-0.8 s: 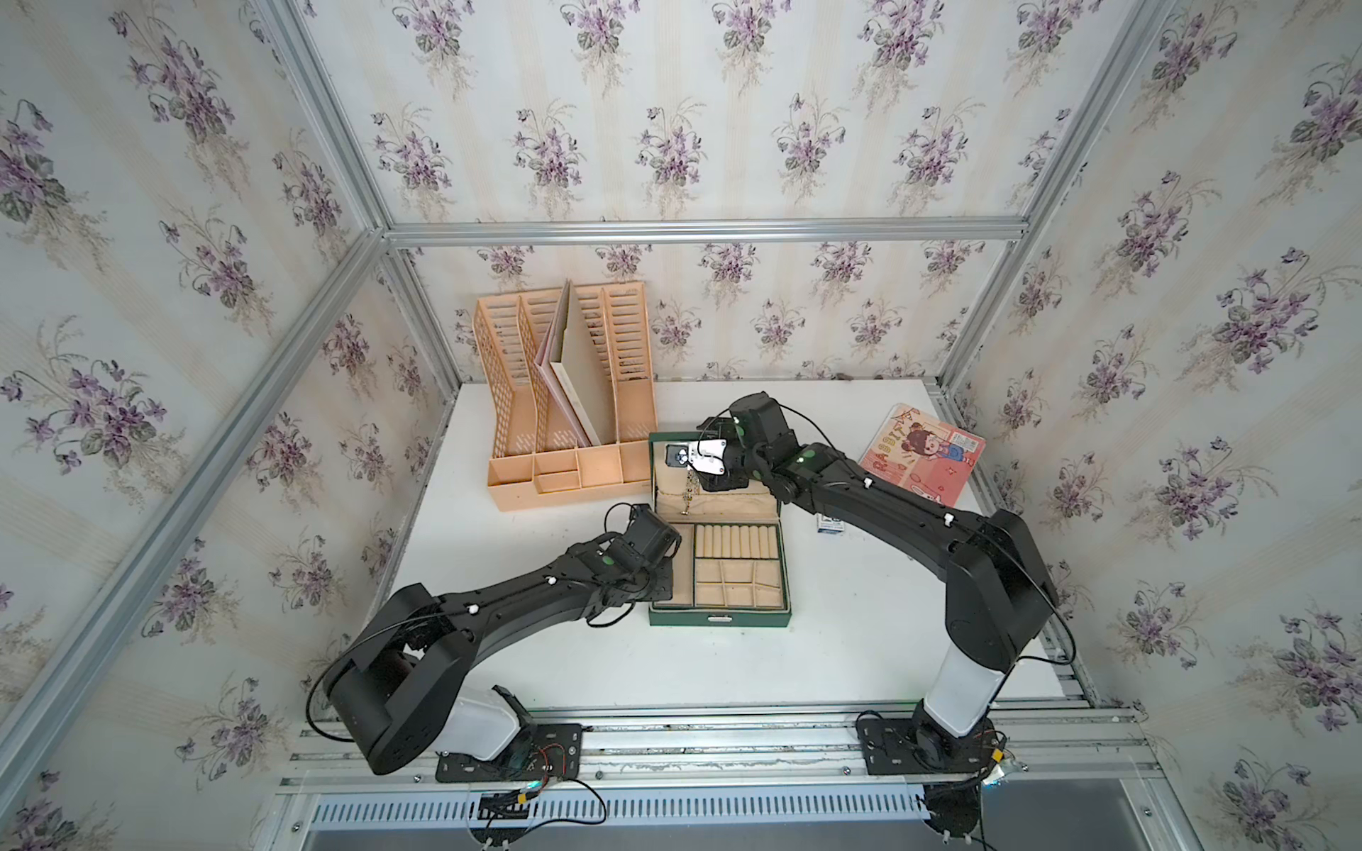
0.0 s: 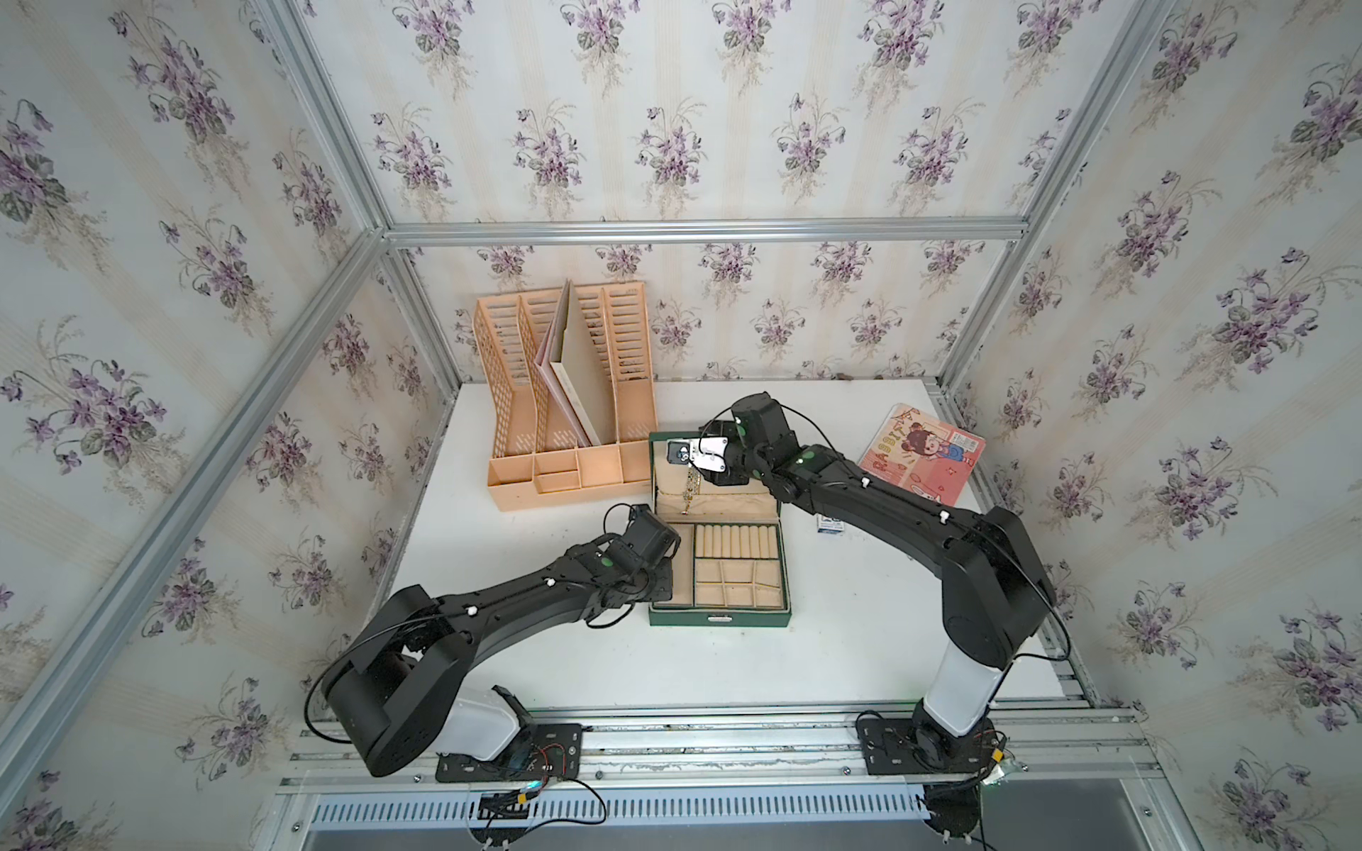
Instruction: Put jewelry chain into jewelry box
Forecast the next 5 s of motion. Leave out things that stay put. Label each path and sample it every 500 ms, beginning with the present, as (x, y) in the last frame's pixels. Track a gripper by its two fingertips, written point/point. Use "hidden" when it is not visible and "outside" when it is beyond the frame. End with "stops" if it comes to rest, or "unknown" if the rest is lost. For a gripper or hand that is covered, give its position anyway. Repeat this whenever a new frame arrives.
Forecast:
robot's right gripper: (698, 460)/(700, 430) (695, 454)/(698, 430) (692, 451)/(695, 431) (690, 452)/(693, 433) (694, 455)/(699, 427) (687, 466)/(693, 425) (687, 461)/(692, 430) (687, 456)/(691, 433) (687, 450)/(690, 433) (692, 447)/(706, 405) (718, 459)/(758, 411)

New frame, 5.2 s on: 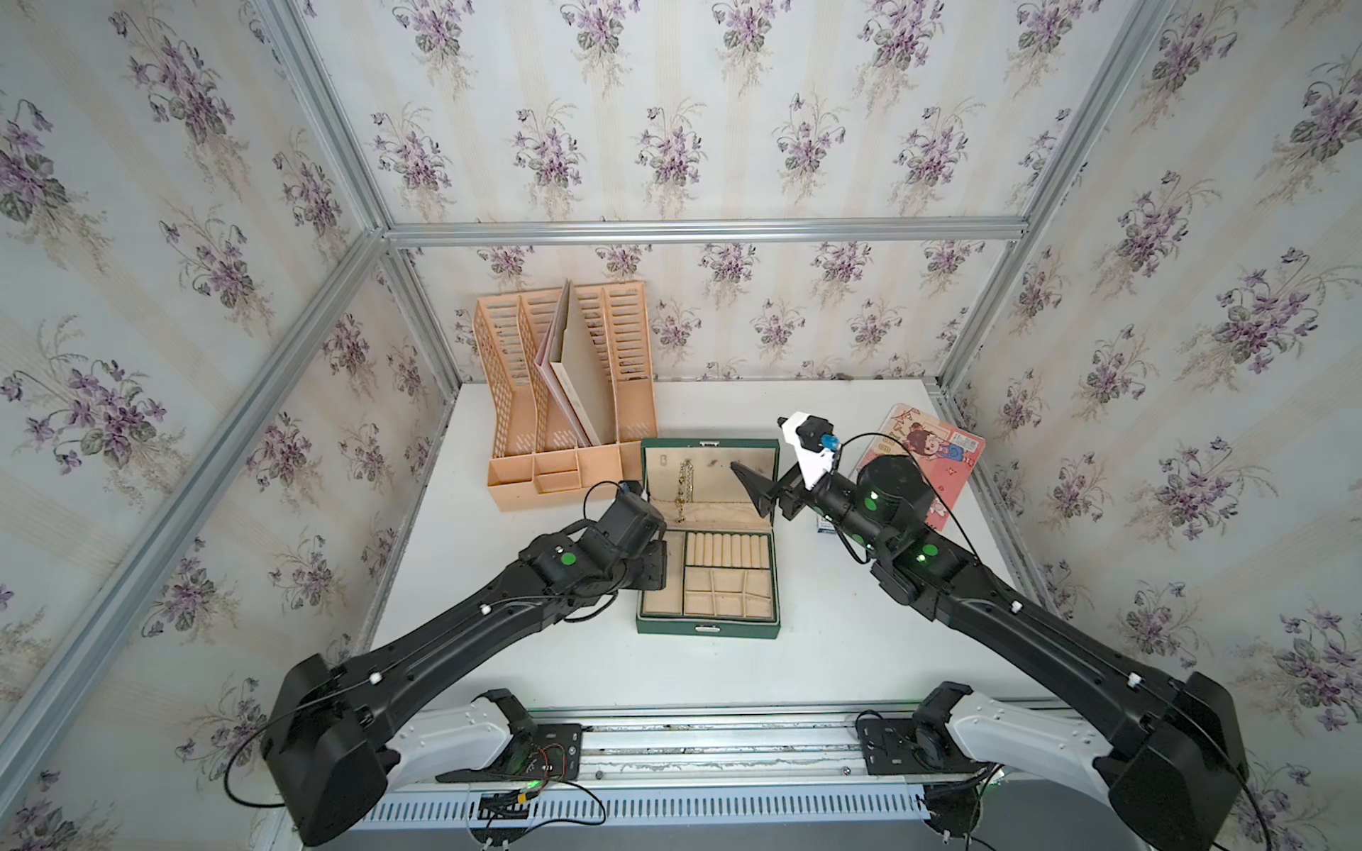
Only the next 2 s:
robot's left gripper: (631, 559)/(664, 560) (558, 519)/(607, 525) (512, 501)/(558, 503) (515, 498)/(563, 497) (503, 493)/(552, 487)
robot's right gripper: (734, 464)/(778, 423) (794, 507)/(842, 494) (866, 503)/(923, 508) (869, 509)/(924, 514) (876, 481)/(931, 491)

